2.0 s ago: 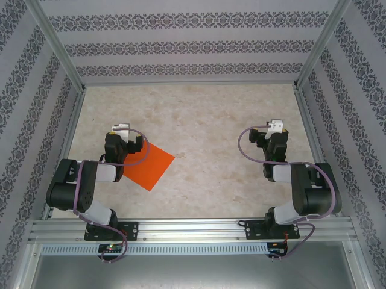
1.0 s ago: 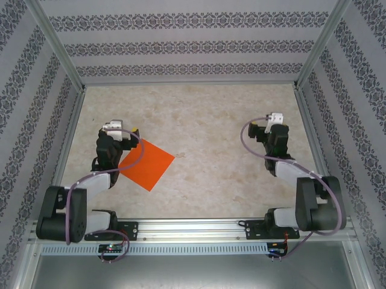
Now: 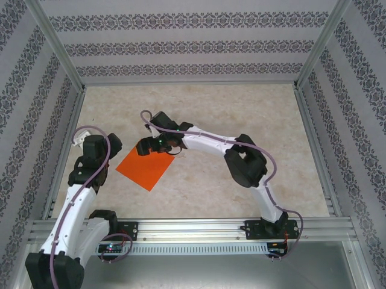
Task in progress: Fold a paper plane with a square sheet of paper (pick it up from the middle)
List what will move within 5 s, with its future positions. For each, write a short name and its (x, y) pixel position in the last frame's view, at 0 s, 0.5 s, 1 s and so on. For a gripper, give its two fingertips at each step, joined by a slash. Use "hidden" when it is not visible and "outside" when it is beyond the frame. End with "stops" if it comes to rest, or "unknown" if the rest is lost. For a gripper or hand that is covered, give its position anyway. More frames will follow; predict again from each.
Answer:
orange square paper sheet: (145, 164) (152, 164) (201, 164) (207, 167) (207, 167) (202, 165) (202, 165) (202, 165) (202, 165) (201, 165) (196, 160)
robot's left gripper: (94, 154)/(112, 139) (98, 158)/(115, 144) (133, 156)/(149, 147) (149, 156)/(167, 151) (141, 154)/(160, 149) (141, 154)/(160, 149) (143, 157)/(162, 152) (147, 159)/(165, 154) stops
robot's right gripper: (140, 152)/(154, 150) (146, 158)/(160, 158) (200, 158)/(213, 164) (192, 161)/(205, 164) (184, 179)/(196, 180) (177, 168)/(190, 170) (191, 163)/(213, 163) (190, 163)/(211, 162) (190, 166)/(210, 166) (191, 166)/(208, 166) (192, 160)/(200, 160)

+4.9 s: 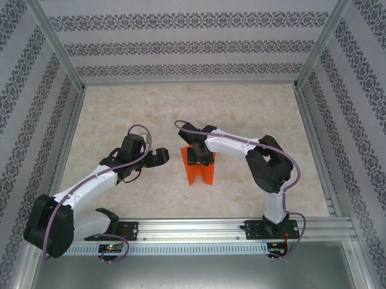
orange square paper sheet: (199, 163) (186, 148) (195, 160) (201, 161) stops
robot's left gripper: (148, 159)/(166, 155) (149, 156)/(167, 152) (157, 157)/(173, 153) (168, 157)/(183, 155) (174, 159)/(186, 157) (175, 157)/(187, 156) (176, 157)/(187, 155) (176, 158)/(186, 156) (176, 156)/(187, 155) (185, 155)/(185, 155) (193, 160)/(193, 160)
robot's right gripper: (193, 164)/(203, 163) (184, 147)/(191, 150) (194, 159)/(204, 165) (203, 159)/(217, 166) (201, 162)/(216, 167) (201, 163)/(216, 167) stops

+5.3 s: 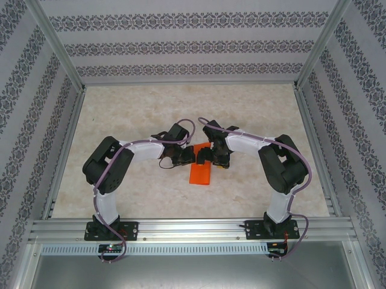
robot's right gripper: (201, 166)/(217, 169) (200, 164)/(217, 167) (204, 150)/(207, 152) (201, 163)/(203, 164) (201, 162)/(204, 163) (203, 170)/(205, 171) (202, 167)/(204, 168) (204, 179)/(206, 180) (200, 181)/(203, 182) (201, 175)/(203, 176) (205, 182)/(208, 183)

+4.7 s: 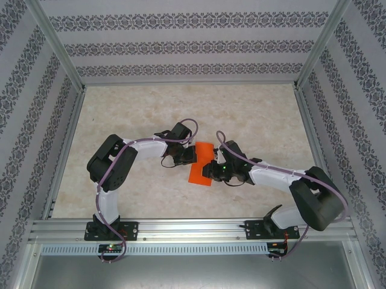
robot's right gripper: (201, 175)/(204, 176) (206, 169)/(210, 171) (207, 163)/(209, 164) (206, 157)/(208, 158) (207, 158)/(209, 159) (206, 147)/(208, 148) (209, 150)/(211, 152) (210, 148)/(212, 149) (210, 142)/(212, 143) (211, 145)/(213, 147) (221, 139)/(227, 142)

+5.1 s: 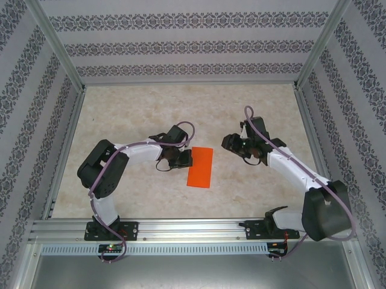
robot's left gripper: (190, 166)/(191, 166) (187, 166)/(188, 166) (184, 169)/(189, 167) (183, 170)/(189, 168) (184, 171)/(190, 169) (185, 172)/(191, 170) (186, 172)/(192, 170) (188, 172)/(194, 170) (192, 173)/(197, 171) (195, 170)/(199, 168) (195, 169)/(198, 168)
robot's right gripper: (222, 144)/(230, 148) (216, 161)/(224, 164) (207, 167)/(214, 170) (204, 169)/(210, 172) (204, 169)/(210, 171) (204, 169)/(210, 172) (204, 169)/(210, 171) (205, 169)/(211, 171) (204, 168)/(210, 171) (204, 168)/(210, 171) (207, 162)/(215, 165)

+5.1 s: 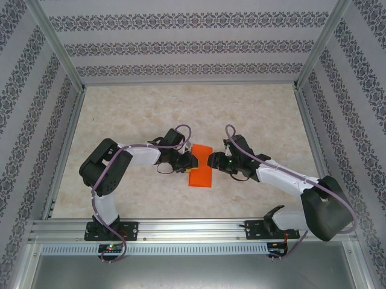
robot's right gripper: (208, 162)/(216, 166) (202, 172)/(210, 171) (198, 174)/(206, 169) (195, 178)/(203, 171) (192, 184)/(201, 174) (181, 186)/(190, 175) (184, 180)/(188, 176) (187, 176)/(188, 176) (187, 181)/(200, 171) (185, 180)/(194, 172) (193, 175)/(193, 175)

